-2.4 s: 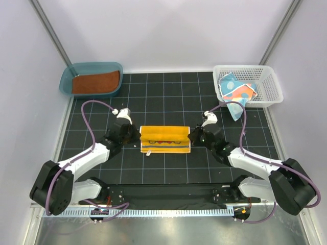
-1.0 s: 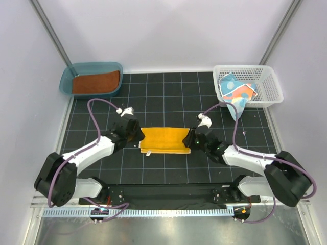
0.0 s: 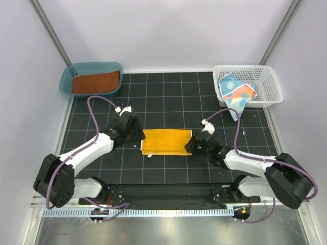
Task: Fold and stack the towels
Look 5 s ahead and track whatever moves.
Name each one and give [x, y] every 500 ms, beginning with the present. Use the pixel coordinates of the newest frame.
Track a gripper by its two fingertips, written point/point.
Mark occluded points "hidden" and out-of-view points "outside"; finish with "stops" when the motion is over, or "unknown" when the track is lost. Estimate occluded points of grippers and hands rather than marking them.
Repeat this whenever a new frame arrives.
yellow towel: [167, 142] [167, 142] [168, 142] [165, 131] [161, 114] [154, 101] [151, 97] [150, 97] [153, 98] [166, 100] [166, 100]
robot's left gripper: [136, 138]/[144, 136] [141, 144]/[149, 142] [146, 142]/[148, 142] [147, 133]/[147, 133] [145, 100]/[145, 100] [135, 85]/[135, 85] [127, 88]/[135, 89] [128, 86]/[138, 87] [131, 84]/[142, 85] [141, 92]/[151, 91] [141, 95]/[150, 94]
robot's right gripper: [185, 147]/[190, 147] [185, 147]/[190, 147] [186, 146]/[190, 147] [186, 142]/[191, 143] [183, 122]/[188, 123] [176, 119]/[181, 119] [168, 110]/[174, 111] [155, 95]/[160, 97] [164, 100]/[169, 102] [176, 99]/[180, 101] [177, 100]/[181, 101]

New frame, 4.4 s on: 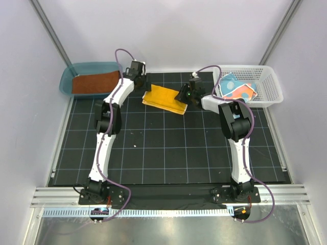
yellow towel: [166, 100] [166, 100] [167, 100] [167, 100] [168, 100] [152, 89] [145, 85] [134, 82] [123, 80] [112, 79] [101, 80]
robot's left gripper: [140, 91]/[150, 90] [141, 95]/[150, 93] [146, 97]/[154, 96] [151, 99]/[154, 98] [152, 97]/[152, 97] [135, 86]/[135, 86] [129, 79]/[129, 79] [113, 71]/[113, 71] [102, 78]/[102, 78] [95, 77]/[95, 77] [82, 78]/[83, 78]
robot's right gripper: [176, 99]/[180, 101] [177, 100]/[181, 101] [177, 100]/[181, 101] [178, 100]/[182, 101] [176, 99]/[183, 102] [179, 100]/[187, 104] [179, 101]/[187, 105] [178, 107]/[186, 110] [177, 107]/[185, 110] [175, 107]/[183, 109] [174, 105]/[182, 108]

